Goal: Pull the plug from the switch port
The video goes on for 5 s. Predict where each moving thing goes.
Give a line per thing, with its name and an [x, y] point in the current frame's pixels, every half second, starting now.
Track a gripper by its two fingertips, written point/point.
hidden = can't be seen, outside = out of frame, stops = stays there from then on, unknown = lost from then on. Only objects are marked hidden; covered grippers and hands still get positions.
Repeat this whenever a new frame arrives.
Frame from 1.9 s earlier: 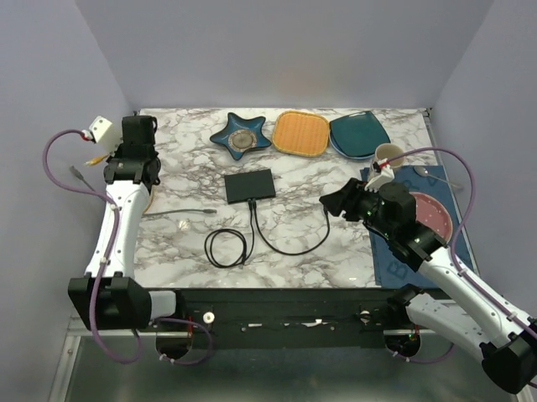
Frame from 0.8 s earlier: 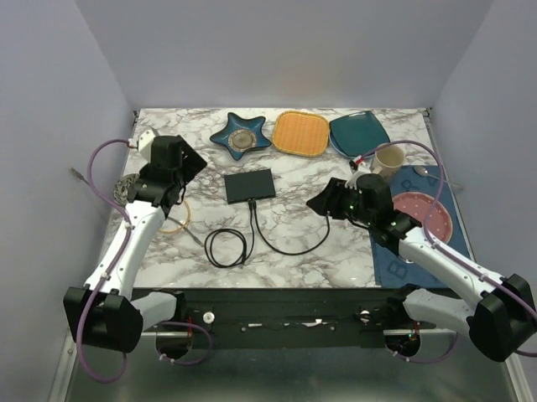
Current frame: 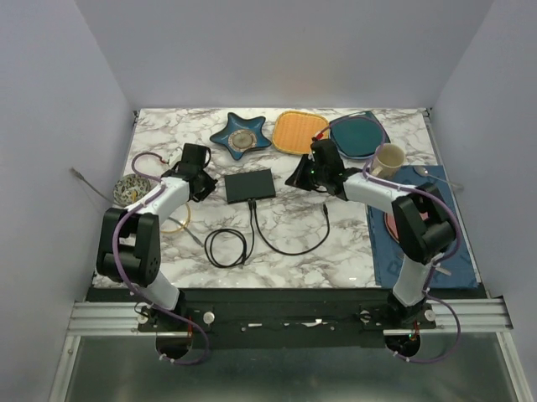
black network switch: [249, 186] [249, 186] [263, 190] [275, 198] stops
coiled black cable: [232, 242] [232, 242] [235, 243] [240, 247] stops
short black cable: [291, 234] [291, 234] [300, 237] [307, 250] stops
robot's left gripper: [212, 190]/[212, 190] [223, 189]/[223, 189] [238, 190]/[238, 190] [252, 194]/[252, 194] [239, 194]/[261, 184] [259, 210]/[272, 202] [265, 216]/[274, 209] [267, 220]/[273, 214] [270, 223]/[275, 216] [270, 218]/[274, 212] [272, 216]/[274, 212]
robot's right gripper: [287, 183]/[287, 183] [277, 180]/[277, 180] [287, 190]/[287, 190] [303, 202]/[303, 202] [296, 181]/[296, 181] [283, 197]/[283, 197] [280, 201]/[280, 201] stops

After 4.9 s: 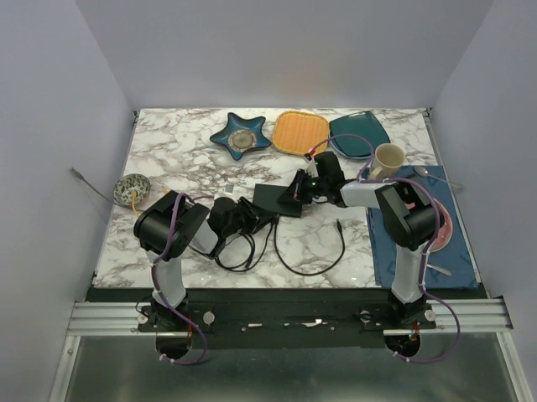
coiled black cable: [241, 248] [241, 248] [241, 248] [242, 248] [242, 248] [242, 249] [250, 239] [224, 215] [178, 203] [164, 214] [164, 214]
robot's left gripper: [271, 217]/[274, 212] [273, 215]/[274, 213] [274, 214]/[274, 214] [274, 214]/[274, 214] [274, 214]/[274, 214] [274, 216]/[274, 216] [272, 220]/[272, 220] [249, 155]/[249, 155] [144, 125]/[144, 125] [134, 151]/[155, 130] [221, 172]/[241, 156]
robot's right gripper: [279, 200]/[279, 200] [278, 201]/[278, 201] [278, 201]/[278, 201] [281, 203]/[281, 203] [283, 217]/[283, 217] [283, 217]/[283, 217] [285, 211]/[285, 211] [297, 184]/[300, 184] [305, 198]/[309, 198] stops

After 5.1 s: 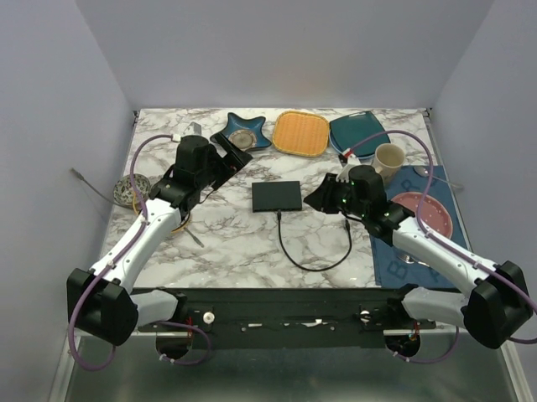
short black cable: [314, 249] [314, 249] [314, 249] [314, 249] [314, 249] [314, 249] [314, 249] [314, 249] [314, 249] [309, 253] [302, 259]
robot's left gripper: [232, 173]/[250, 157] [254, 174]/[273, 163] [266, 189]/[284, 184] [262, 191]/[287, 189] [248, 194]/[267, 192] [232, 201]/[256, 193] [250, 206]/[268, 197] [260, 216]/[275, 207] [267, 227]/[279, 218] stops
robot's right gripper: [306, 198]/[310, 198] [308, 198]/[312, 198] [308, 199]/[312, 199] [308, 200]/[312, 200] [308, 201]/[312, 201] [305, 197]/[313, 197] [293, 187]/[296, 187] [288, 184]/[288, 184] [287, 172]/[287, 172] [294, 189]/[294, 189] [295, 178]/[295, 178]

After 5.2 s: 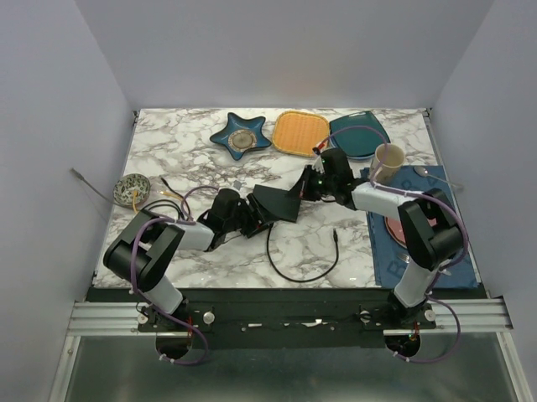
robot's left gripper: [267, 227]/[278, 218] [269, 226]/[277, 218] [269, 225]/[273, 217] [271, 223]/[273, 218] [268, 221]/[272, 216] [271, 220]/[275, 214] [273, 218]/[276, 214] [273, 221]/[276, 214] [270, 224]/[275, 217] [276, 221]/[281, 216] [277, 223]/[280, 216]
robot's right gripper: [288, 195]/[288, 195] [282, 208]/[282, 208] stops

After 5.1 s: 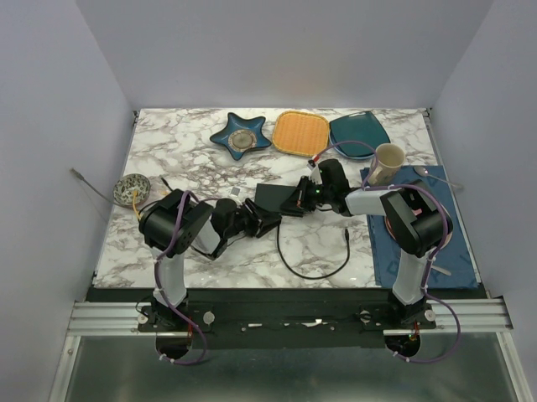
short black cable: [312, 255] [312, 255] [312, 255] [308, 258] [304, 262] stops
robot's right gripper: [282, 207]/[282, 207] [288, 197]/[288, 197] [295, 176]/[295, 176] [299, 189]/[299, 189] [305, 195]/[305, 195] [286, 204]/[286, 204] [285, 207]/[285, 207] [285, 207]/[285, 207] [284, 207]/[284, 207] [285, 212]/[285, 212] [286, 226]/[286, 226]

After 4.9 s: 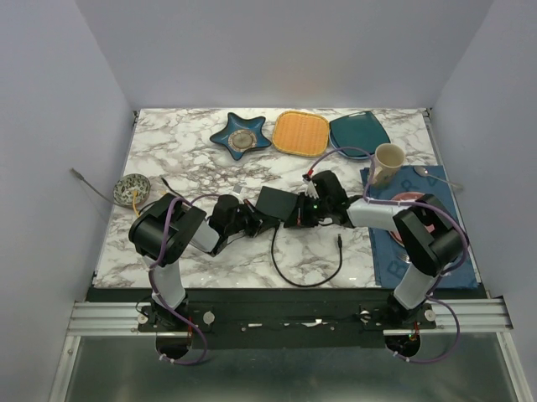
short black cable: [306, 263] [305, 264] [303, 268] [283, 246] [226, 214] [166, 202] [200, 189] [235, 196] stops
robot's left gripper: [278, 221]/[278, 221] [274, 224]/[274, 224] [273, 231]/[273, 231] [264, 192]/[264, 192] [176, 140]/[176, 140] [139, 184]/[153, 160] [153, 165]/[172, 144] [157, 178]/[173, 156] [225, 229]/[246, 215] [228, 228]/[244, 209] [226, 219]/[232, 210]
robot's right gripper: [285, 225]/[285, 225] [281, 222]/[281, 222] [281, 214]/[281, 214] [290, 198]/[290, 198] [301, 201]/[301, 201] [306, 212]/[306, 212] [307, 207]/[308, 207] [308, 209]/[310, 209] [308, 212]/[310, 212] stops

